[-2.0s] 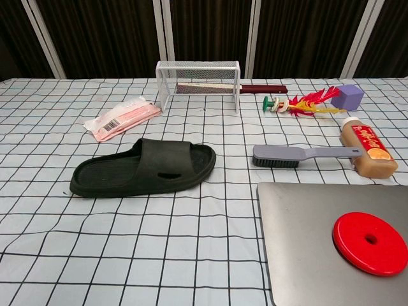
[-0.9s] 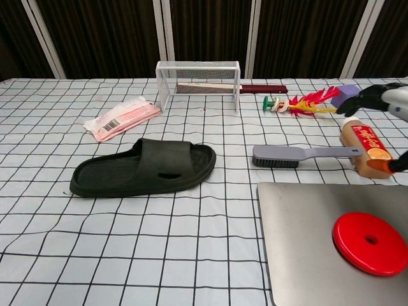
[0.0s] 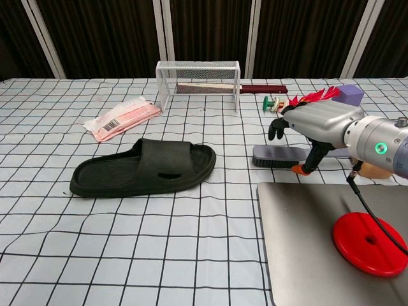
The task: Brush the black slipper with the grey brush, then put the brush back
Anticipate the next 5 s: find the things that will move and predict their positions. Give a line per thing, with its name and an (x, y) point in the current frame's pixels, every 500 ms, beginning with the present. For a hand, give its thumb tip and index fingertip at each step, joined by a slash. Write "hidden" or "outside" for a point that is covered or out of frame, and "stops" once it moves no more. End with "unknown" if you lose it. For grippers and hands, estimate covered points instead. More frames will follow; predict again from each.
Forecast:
grey brush: (303, 155) (303, 155) (305, 157) (308, 159) (309, 156) (305, 151) (297, 134) (265, 126) (234, 131) (207, 135) (184, 146)
black slipper: (145, 169) (145, 169) (145, 169) (145, 169) (145, 169) (145, 169) (145, 169) (145, 169) (145, 169) (150, 170) (153, 170)
left robot hand: outside outside outside outside outside outside outside (0, 193)/(39, 142) (59, 206)/(105, 156) (82, 207)/(124, 172) (86, 201)/(126, 170)
right robot hand: (291, 168)/(270, 139) (291, 168)/(270, 140) (291, 173)/(273, 147) (292, 171)/(279, 151) (291, 167)/(281, 148) (286, 162)/(277, 142) (279, 147)/(268, 124) (244, 138)/(235, 116) (214, 142)/(206, 120) (189, 148)/(181, 125) (170, 159)/(162, 135)

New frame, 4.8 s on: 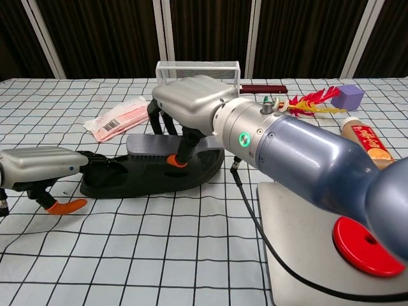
grey brush: (180, 146) (189, 145) (199, 145) (216, 145) (224, 147) (212, 150) (208, 144) (217, 141) (224, 147) (223, 153) (235, 146)
left robot hand: (87, 201)/(127, 171) (86, 199)/(125, 170) (87, 199)/(124, 169) (90, 198)/(126, 169) (92, 197)/(125, 169) (91, 195)/(125, 169) (93, 196)/(126, 170) (96, 197)/(129, 171) (97, 196)/(130, 171) (96, 194)/(129, 171) (93, 194)/(127, 171)
right robot hand: (167, 159)/(159, 135) (175, 158)/(166, 135) (184, 158)/(176, 136) (200, 157)/(192, 135) (208, 160)/(199, 137) (195, 166)/(185, 143) (188, 163)/(175, 141) (195, 162)/(180, 139) (201, 169)/(186, 147) (200, 174)/(186, 153) (213, 168)/(200, 147)

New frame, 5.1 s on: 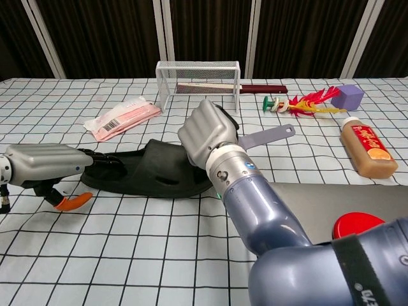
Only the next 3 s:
grey brush: (238, 145) (246, 125) (312, 104) (346, 121) (346, 152) (343, 166) (336, 170)
left robot hand: (92, 194)/(126, 171) (79, 207)/(118, 171) (23, 141)/(56, 96) outside outside outside outside
right robot hand: (215, 166)/(203, 145) (220, 144)/(208, 123) (284, 115)/(277, 88) (320, 130)/(314, 102) (327, 160)/(317, 130) (323, 175)/(309, 132) (317, 177)/(293, 129)

